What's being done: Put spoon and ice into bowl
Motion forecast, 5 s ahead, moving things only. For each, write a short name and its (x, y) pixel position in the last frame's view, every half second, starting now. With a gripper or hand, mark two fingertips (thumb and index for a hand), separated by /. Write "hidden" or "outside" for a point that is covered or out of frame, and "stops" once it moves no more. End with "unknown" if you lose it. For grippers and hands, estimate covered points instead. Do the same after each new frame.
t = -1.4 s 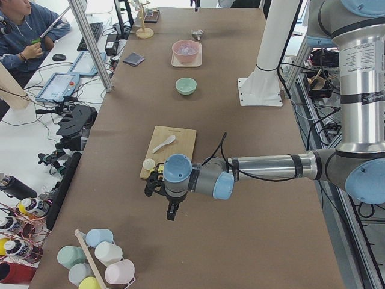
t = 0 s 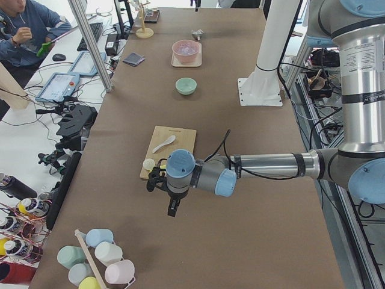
left gripper: (171, 216)/(172, 214) (168, 208)/(169, 206) (165, 200)/(166, 197) (162, 190)/(163, 187) (163, 170)/(163, 167) (163, 150)/(164, 148) (164, 141)/(164, 139) (164, 141)/(164, 139) (164, 143)/(164, 140) (164, 144)/(164, 142) (164, 147)/(163, 144)
right gripper: (196, 11)/(196, 10) (194, 12)/(194, 11) (191, 13)/(191, 12) (189, 15)/(189, 14) (188, 29)/(188, 27) (187, 42)/(187, 41) (186, 50)/(187, 48) (185, 52)/(186, 50) (186, 51)/(186, 49) (186, 49)/(186, 48) (187, 55)/(187, 54)
hand on the left: (28, 28)/(31, 32) (23, 22)/(26, 24) (18, 15)/(21, 17) (14, 9)/(17, 10) (12, 8)/(16, 8) (10, 8)/(15, 5) (17, 35)/(20, 34) (28, 75)/(29, 79) stops

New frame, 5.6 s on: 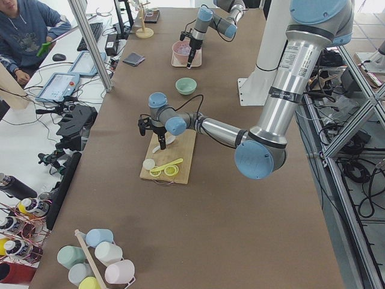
white spoon: (164, 143) (164, 143) (165, 127) (167, 108) (168, 89) (174, 88) (180, 87) stops
clear ice cube: (188, 68) (190, 75) hidden hidden hidden hidden hidden hidden hidden (186, 90) (186, 90)
left gripper: (164, 149)/(162, 146) (164, 148)/(162, 146) (165, 130)/(164, 129) (168, 110)/(166, 108) (170, 89)/(168, 87) (175, 89)/(174, 87) (181, 88)/(181, 86) (172, 111)/(173, 108) (158, 143)/(159, 140) (154, 173)/(156, 169) (163, 200)/(165, 196)
right gripper: (188, 69)/(188, 67) (190, 76)/(190, 74) (190, 72)/(191, 70) (190, 65)/(191, 64) (191, 59)/(191, 57) (188, 48)/(188, 47) (185, 38)/(185, 36) (182, 28)/(182, 27) (179, 19)/(179, 17) (179, 12)/(179, 11) (182, 10)/(182, 9)

